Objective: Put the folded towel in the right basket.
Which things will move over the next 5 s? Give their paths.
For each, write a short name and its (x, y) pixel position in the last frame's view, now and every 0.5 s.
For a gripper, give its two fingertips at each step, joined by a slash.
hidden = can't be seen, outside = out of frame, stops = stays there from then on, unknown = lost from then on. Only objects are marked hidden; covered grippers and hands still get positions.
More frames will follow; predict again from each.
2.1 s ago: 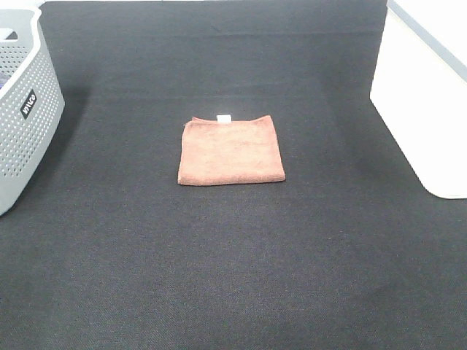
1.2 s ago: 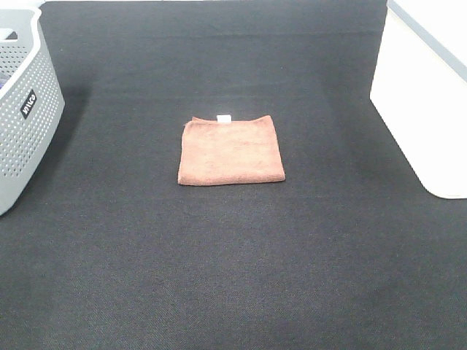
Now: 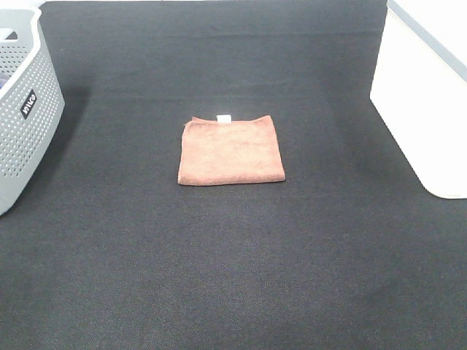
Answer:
black gripper: outside outside outside outside outside outside (320, 49)/(363, 50) (300, 74)/(342, 78) (274, 109)/(313, 116) (255, 135)/(292, 143) (250, 144)/(284, 150)

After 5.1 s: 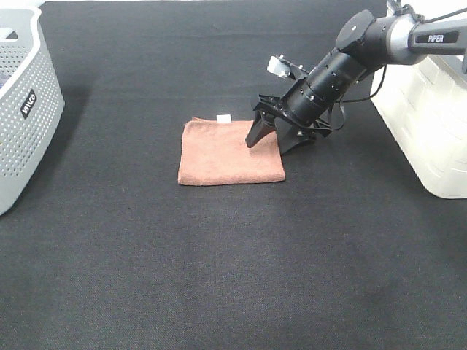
folded orange towel: (231, 152) (243, 137) (256, 123) (282, 89) (339, 29) (403, 35) (460, 41) hidden hidden hidden hidden
black gripper: (249, 146)/(282, 152) (258, 120)/(280, 124) (267, 94)/(277, 96) (273, 77)/(276, 77) outside outside outside outside outside outside outside

